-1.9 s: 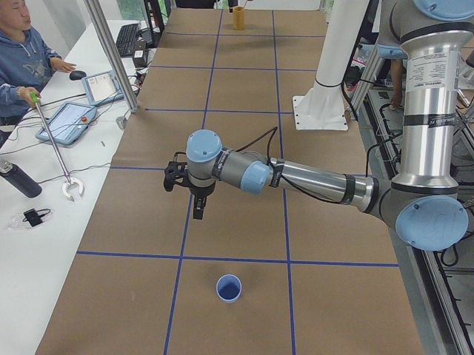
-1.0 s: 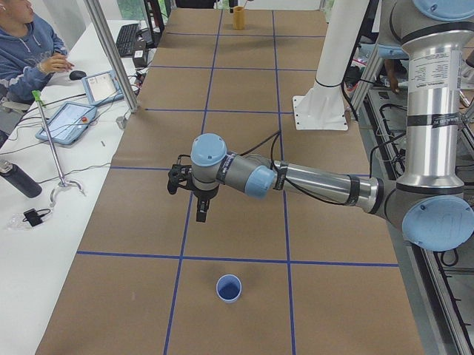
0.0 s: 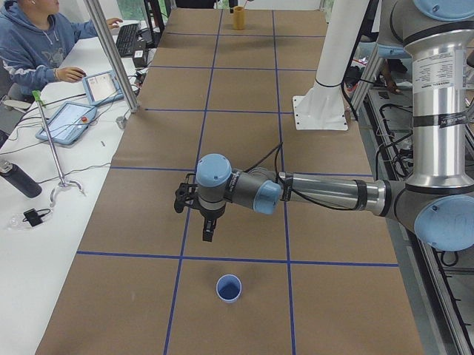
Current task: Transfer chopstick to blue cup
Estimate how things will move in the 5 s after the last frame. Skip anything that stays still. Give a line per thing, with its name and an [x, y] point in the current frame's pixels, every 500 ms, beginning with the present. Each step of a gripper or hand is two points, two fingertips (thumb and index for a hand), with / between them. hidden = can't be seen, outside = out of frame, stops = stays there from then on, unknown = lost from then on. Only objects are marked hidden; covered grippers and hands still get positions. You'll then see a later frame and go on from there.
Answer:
blue cup: [229, 288] [229, 288] [229, 288] [229, 288] [228, 288] [227, 287] [224, 277] [214, 229] [204, 182] [212, 138] [213, 111]
robot's left gripper: [209, 236]/[214, 212] [216, 261]/[223, 236] [222, 278]/[227, 252] [226, 284]/[229, 260] [229, 287]/[231, 265] [229, 283]/[230, 272] [227, 272]/[227, 271] [216, 229]/[216, 228] [202, 170]/[202, 169] [213, 125]/[213, 125] [213, 95]/[213, 95]

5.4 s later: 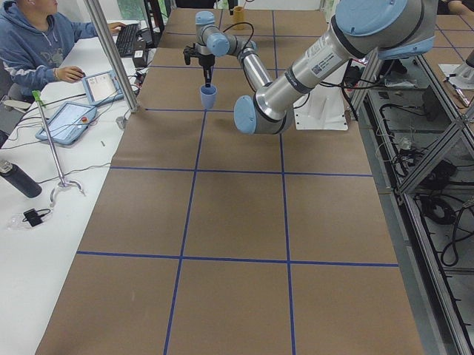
blue cup: [208, 97] [211, 100] [214, 102] [216, 101] stops
robot's left gripper: [208, 88]/[208, 87] [213, 93]/[213, 93] [214, 93]/[214, 93] [216, 92]/[216, 92] [219, 91]/[218, 90] [221, 91]/[220, 86] [221, 84]/[219, 72] [213, 107]/[213, 94] [212, 112]/[212, 99] stops
robot's right gripper: [232, 15]/[231, 11] [232, 16]/[231, 11] [233, 17]/[231, 12] [233, 17]/[232, 12] [233, 17]/[231, 12] [232, 17]/[231, 12] [232, 14]/[231, 10] outside [241, 0]/outside [242, 3]/outside [243, 5]/[244, 1]

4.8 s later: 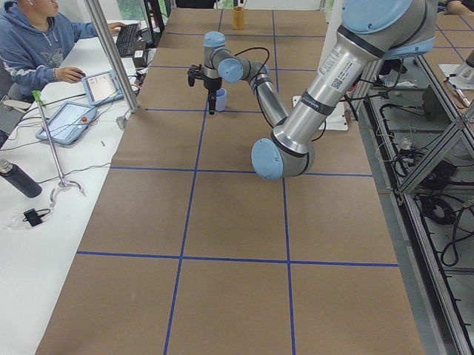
pink chopstick: [241, 10] [241, 10] [239, 8] [236, 5] [234, 3] hidden hidden hidden hidden [208, 21] [210, 41]
hand on the left: [78, 71]/[85, 75] [75, 66]/[81, 64] [85, 60]/[91, 60] [96, 54]/[102, 57] [99, 53]/[104, 58] [89, 61]/[95, 65] [79, 68]/[85, 72] stops
robot's left gripper: [211, 114]/[212, 102] [212, 114]/[212, 101] [212, 114]/[212, 101] [212, 114]/[212, 101] [212, 114]/[212, 101] [211, 114]/[212, 101] [210, 117]/[211, 104] [203, 130]/[206, 116] [190, 156]/[197, 141] [184, 176]/[194, 160] [183, 186]/[193, 170]
robot's right gripper: [242, 4]/outside [244, 6]/[245, 4] [244, 7]/[245, 6] [243, 6]/[243, 5] [242, 0]/outside outside outside outside outside [214, 7]/[214, 7] [213, 29]/[214, 28]

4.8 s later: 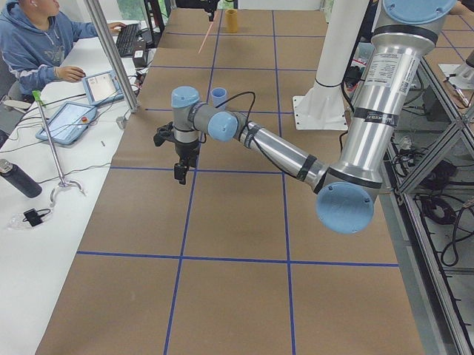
pink chopstick: [207, 35] [216, 52] [222, 63] [222, 71] [222, 78] [222, 83] [224, 88] stops
hand on the right: [118, 31]/[127, 26] [118, 31]/[127, 26] [118, 31]/[127, 26] [118, 31]/[127, 26] [118, 31]/[127, 26] [118, 31]/[127, 26] [118, 31]/[127, 26] [109, 26]/[117, 23] [86, 14]/[91, 14] [72, 10]/[74, 9] [63, 10]/[59, 5]
robot's left gripper: [183, 183]/[193, 168] [183, 187]/[193, 171] [183, 187]/[193, 172] [183, 186]/[193, 170] [184, 185]/[194, 169] [185, 185]/[194, 169] [185, 186]/[194, 170] [184, 187]/[193, 171] [181, 188]/[191, 171] [172, 204]/[183, 185] [169, 248]/[177, 222]
robot's right gripper: [212, 22]/[213, 22] [219, 40]/[220, 40] [226, 51]/[227, 51] [223, 59]/[224, 59] [224, 66]/[224, 65] [222, 72]/[224, 71] [220, 65]/[226, 62] [216, 47]/[222, 44] [217, 31]/[220, 28] [226, 21]/[226, 15] [228, 13]/[227, 7]

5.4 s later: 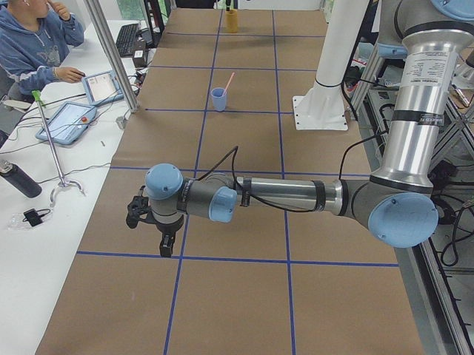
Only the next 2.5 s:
hand on the right: [56, 9]/[48, 1] [58, 12]/[52, 7] [77, 25]/[77, 24] [99, 40]/[104, 42] [99, 42]/[103, 45] [99, 43]/[102, 47]
robot's left gripper: [169, 252]/[176, 225] [164, 229]/[170, 204] [171, 211]/[178, 188] [179, 215]/[187, 193] [194, 224]/[199, 201] [208, 228]/[213, 205]

